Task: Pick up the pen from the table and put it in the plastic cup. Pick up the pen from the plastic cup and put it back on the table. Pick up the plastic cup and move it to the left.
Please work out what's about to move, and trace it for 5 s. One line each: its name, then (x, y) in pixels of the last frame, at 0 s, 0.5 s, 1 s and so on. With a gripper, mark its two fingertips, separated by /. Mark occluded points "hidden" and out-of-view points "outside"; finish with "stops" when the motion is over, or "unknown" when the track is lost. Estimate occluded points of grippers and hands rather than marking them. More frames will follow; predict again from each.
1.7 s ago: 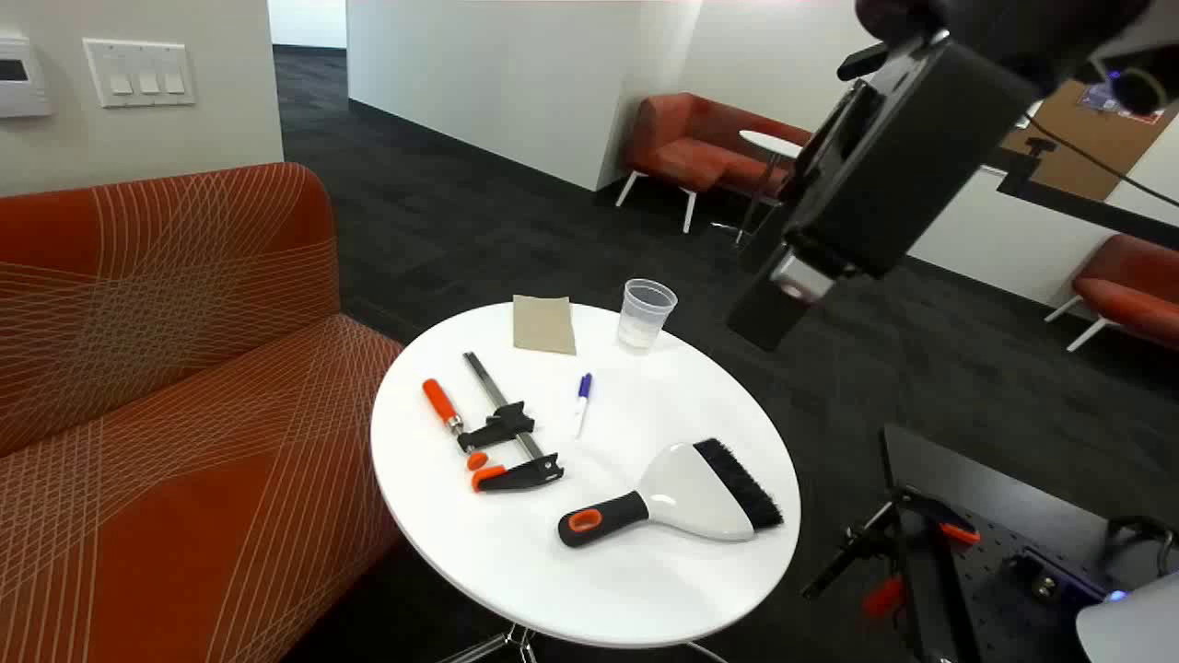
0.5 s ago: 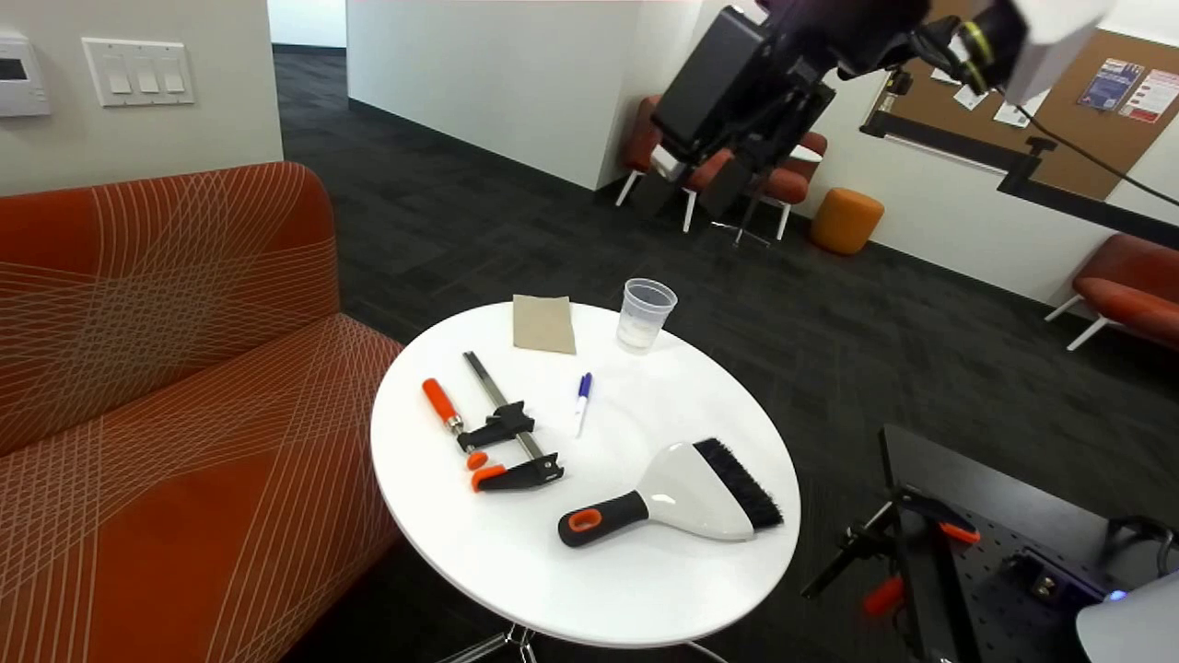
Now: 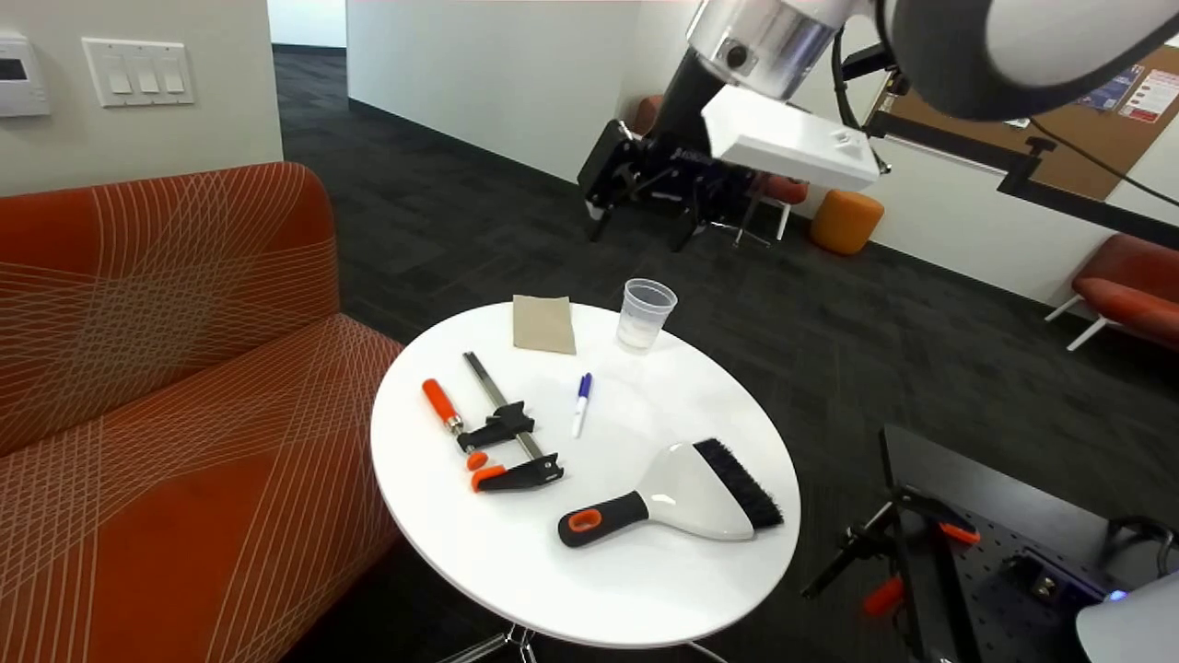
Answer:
white pen with purple cap: (582, 405) (582, 405) (582, 405) (582, 405) (582, 405) (582, 405) (582, 405) (582, 405) (577, 405) (573, 391) (583, 350)
gripper: (665, 244)/(591, 236) (669, 311)/(597, 298) (662, 364)/(595, 350) (649, 367)/(586, 350) (641, 365)/(579, 345) (626, 360)/(569, 337) (618, 374)/(564, 353) (613, 383)/(562, 363) (597, 387)/(565, 375) (585, 381)/(575, 378) (582, 344)/(572, 340)

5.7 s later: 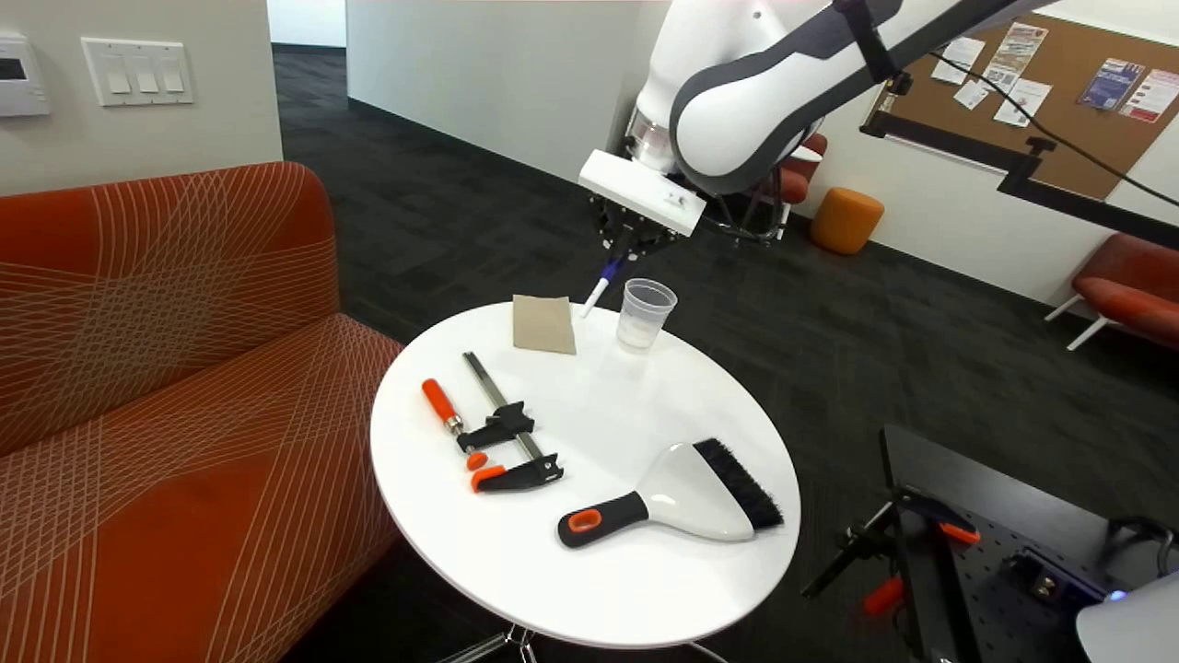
white pen with purple cap: (599, 289) (613, 262) (630, 241) (652, 237) (668, 251) (663, 267) (655, 286) (649, 303) stops
gripper: (619, 266)/(609, 261) (640, 234)/(630, 228) (659, 208)/(651, 201) (690, 205)/(681, 198) (703, 216)/(694, 211) (692, 229)/(684, 224) (680, 251)/(671, 246) (683, 265)/(659, 252) (688, 274)/(647, 249) (683, 279)/(642, 254) (676, 285)/(644, 264)

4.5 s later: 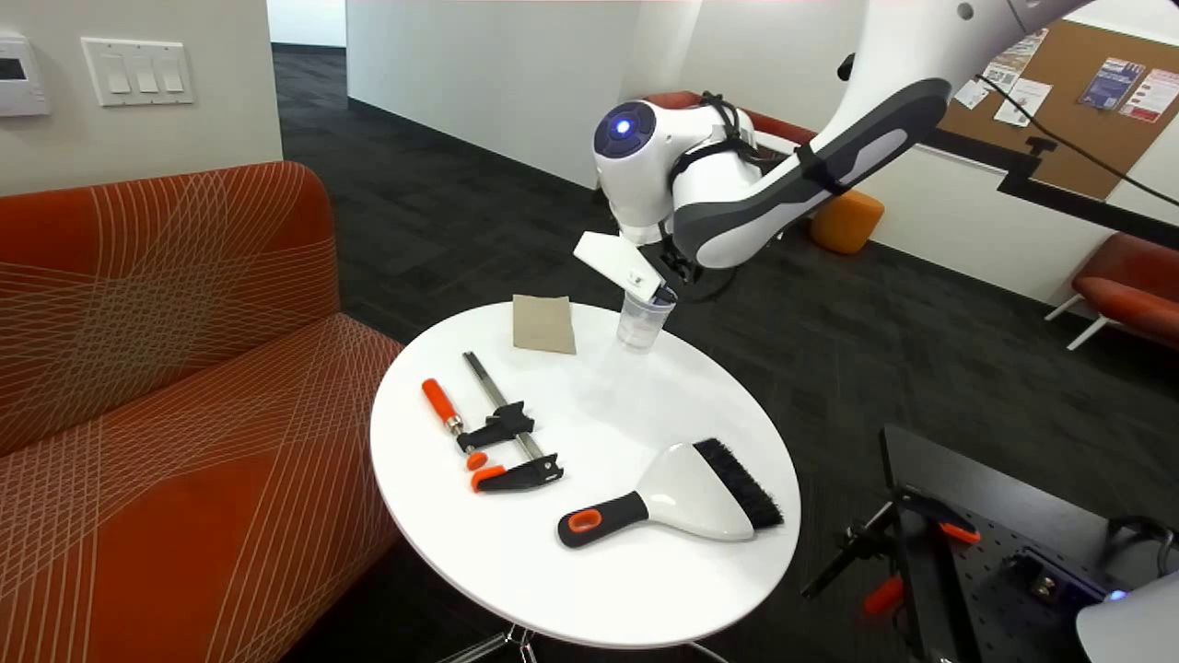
gripper: (683, 280)/(642, 255) (676, 285)/(645, 265) (667, 281)/(658, 276) (670, 291)/(659, 284) (670, 289)/(660, 283) (669, 297)/(655, 289) (670, 302)/(651, 291) (663, 299)/(645, 289) (657, 299)/(640, 289) (650, 298)/(640, 292) (647, 289)/(639, 285)

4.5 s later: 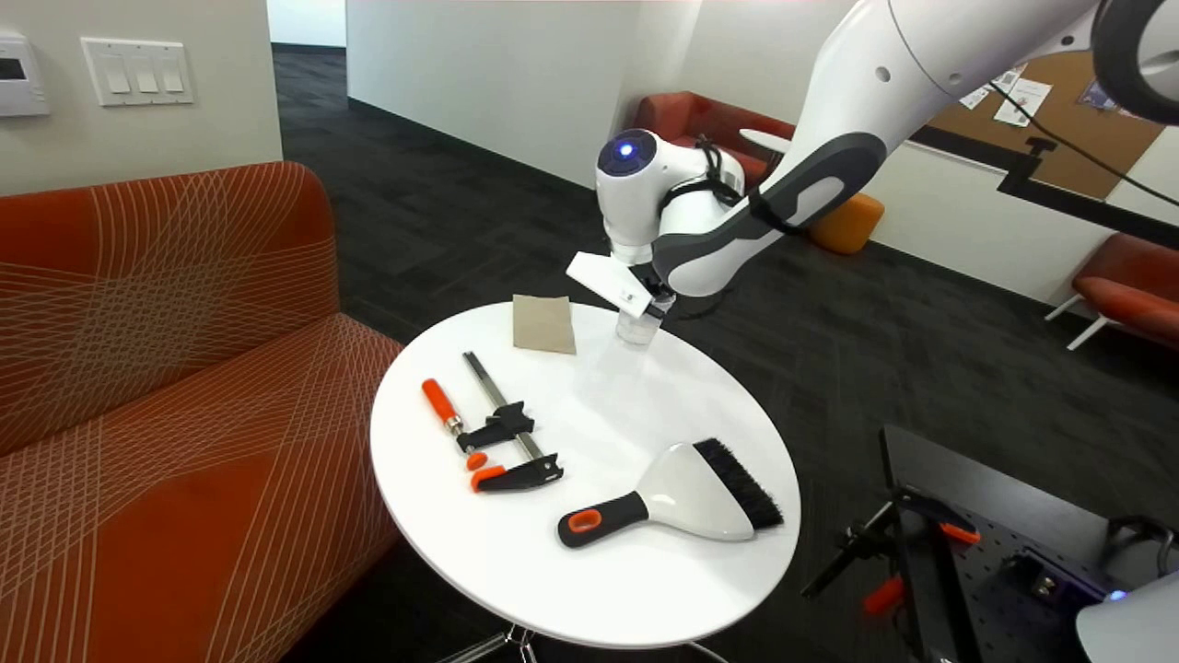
white pen with purple cap: (634, 319) (643, 299) (652, 280) (671, 282) (696, 299) (721, 315) (712, 344) (693, 369) (685, 385) (689, 401) (693, 405)
gripper: (651, 299)/(640, 292) (646, 291)/(639, 287) (663, 266)/(655, 261) (692, 233)/(684, 228) (727, 249)/(718, 242) (752, 291)/(743, 284) (739, 323)/(731, 316) (716, 353)/(708, 346) (706, 362)/(698, 356) (716, 366)/(689, 343) (722, 342)/(675, 310)

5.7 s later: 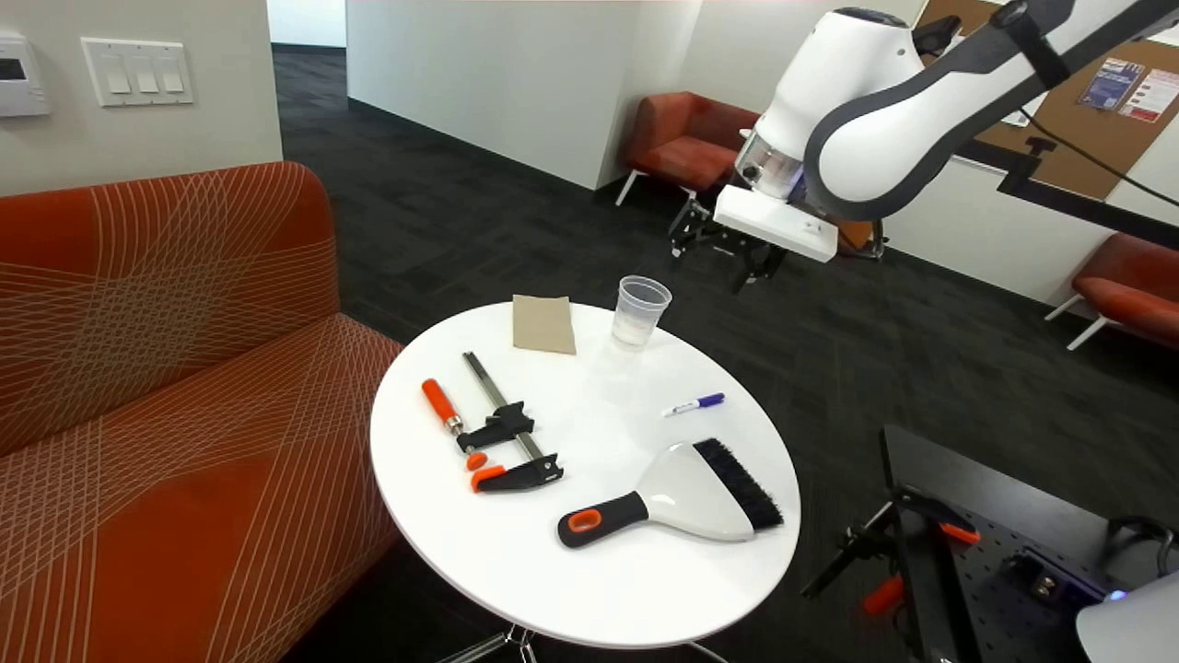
gripper: (731, 288)/(676, 268) (730, 275)/(675, 265) (727, 274)/(673, 266) (701, 258)/(653, 259) (683, 263)/(642, 273) (661, 277)/(623, 290) (651, 289)/(615, 304) (635, 302)/(610, 312) (620, 310)/(616, 312) (624, 301)/(622, 302) (644, 291)/(642, 292)

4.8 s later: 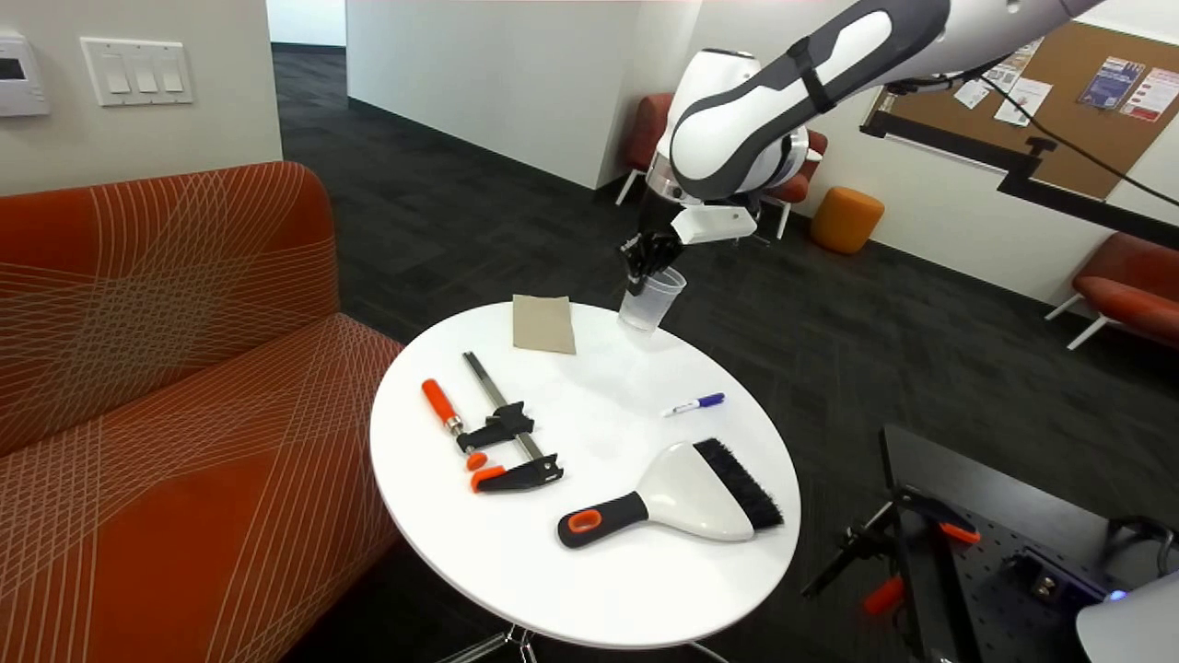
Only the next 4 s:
clear plastic cup: (650, 298) (660, 320) (650, 352) (625, 368) (613, 385) (608, 390) stops
gripper: (636, 291)/(633, 292) (648, 307)/(646, 308) (636, 345)/(634, 346) (613, 364)/(611, 365) (602, 387)/(600, 388) (593, 395)/(591, 397) (599, 384)/(584, 404) (607, 358)/(578, 397) (623, 338)/(595, 377)

